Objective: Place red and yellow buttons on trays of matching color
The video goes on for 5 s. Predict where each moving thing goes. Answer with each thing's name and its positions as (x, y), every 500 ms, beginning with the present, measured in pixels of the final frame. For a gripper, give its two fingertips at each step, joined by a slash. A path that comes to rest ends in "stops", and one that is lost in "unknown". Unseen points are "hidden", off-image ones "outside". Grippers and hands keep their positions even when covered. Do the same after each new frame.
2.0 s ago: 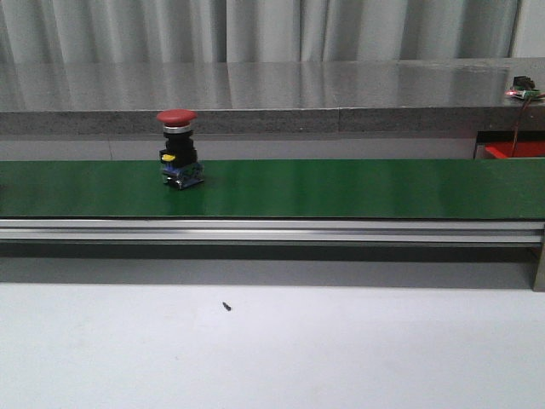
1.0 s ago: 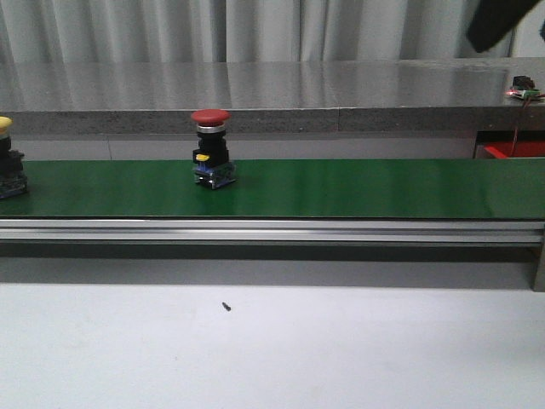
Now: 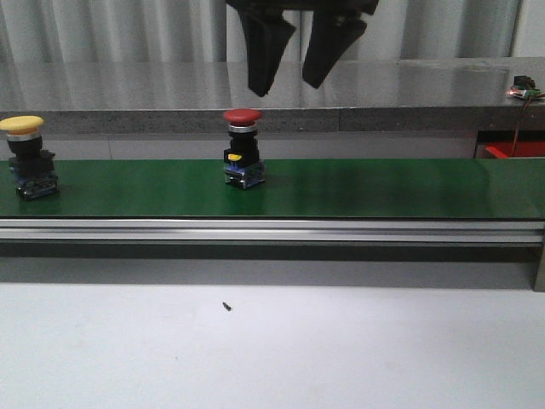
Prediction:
red push button: (244, 149) (260, 149) (280, 137) (313, 94) hidden hidden hidden hidden hidden hidden hidden
yellow push button: (30, 158) (46, 158) (64, 158) (84, 158) (106, 158) (127, 158) (149, 158) (169, 158) (185, 158) (201, 158) (221, 158)
robot's right gripper: (268, 91)/(311, 87) (252, 128)/(293, 123) (258, 127)/(284, 124) (342, 49)/(369, 49) outside outside outside outside outside outside (537, 11)/outside

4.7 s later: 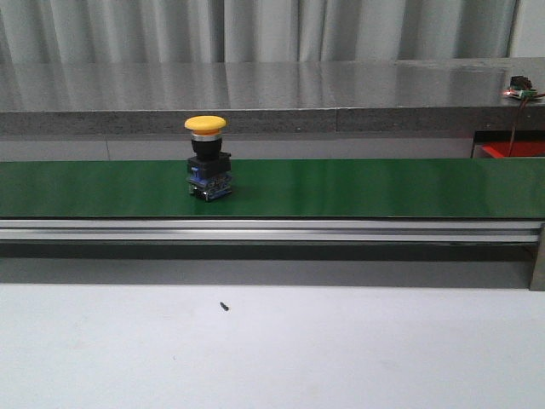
yellow push button: (209, 158) (229, 158) (250, 158) (268, 158) (286, 158) (308, 158) (330, 158) (335, 140) (447, 39) hidden hidden
robot's right gripper: outside outside/(535, 0) (391, 22)/(431, 26) (328, 34)/(370, 38) (302, 61)/(356, 69) (288, 116)/(338, 120) (311, 168)/(351, 163) (318, 155)/(347, 152) (407, 36)/(441, 37) outside outside

